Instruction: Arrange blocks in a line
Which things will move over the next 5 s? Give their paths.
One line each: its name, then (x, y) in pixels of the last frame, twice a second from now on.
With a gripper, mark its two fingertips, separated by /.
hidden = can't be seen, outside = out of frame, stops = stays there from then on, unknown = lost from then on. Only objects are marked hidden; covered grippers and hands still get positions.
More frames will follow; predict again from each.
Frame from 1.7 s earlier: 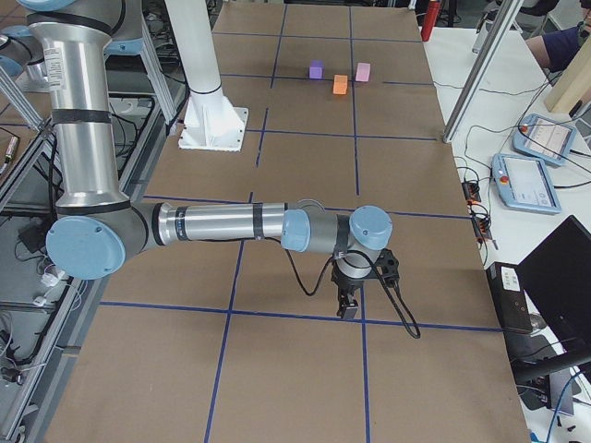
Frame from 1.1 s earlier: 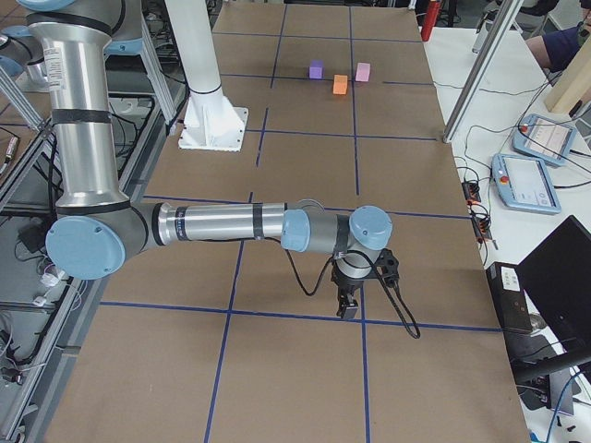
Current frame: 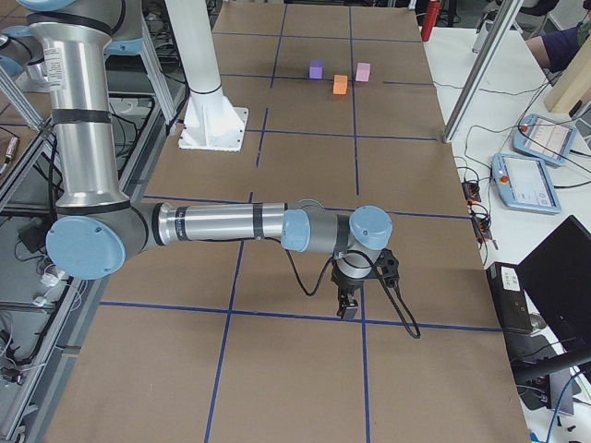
orange block: (340, 85) (340, 85) (340, 85) (340, 85) (340, 85) (340, 85) (340, 85) (340, 85) (340, 85) (343, 77) (350, 60)
robot's left gripper: outside/(327, 6) (339, 14)/(337, 21) (343, 41)/(342, 49) (334, 67)/(334, 75) (334, 74)/(336, 83) (335, 75)/(337, 85) (333, 80)/(334, 90) (333, 83)/(334, 93) (334, 85)/(334, 94) (335, 86)/(335, 93) (347, 64)/(347, 70)

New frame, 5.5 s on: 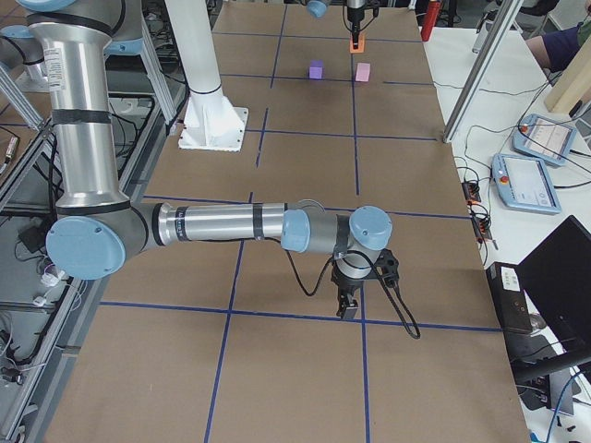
orange block: (357, 43) (351, 49) (346, 54) (343, 60) (340, 65) (339, 69) stops
robot's left gripper: (351, 47)/(351, 53) (345, 49)/(345, 56) (338, 58)/(338, 64) (335, 66)/(334, 72) (333, 70)/(332, 75) (333, 71)/(332, 76) (334, 71)/(333, 77) (333, 72)/(333, 78) (334, 71)/(333, 78) (335, 67)/(334, 75) (337, 57)/(336, 65)

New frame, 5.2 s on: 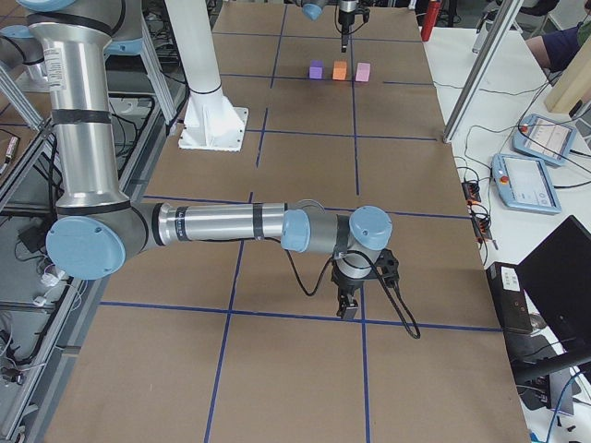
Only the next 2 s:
robot's left gripper: (338, 48)/(338, 56) (338, 23)/(337, 31) (334, 4)/(332, 12) (327, 1)/(326, 8) outside/(326, 4)

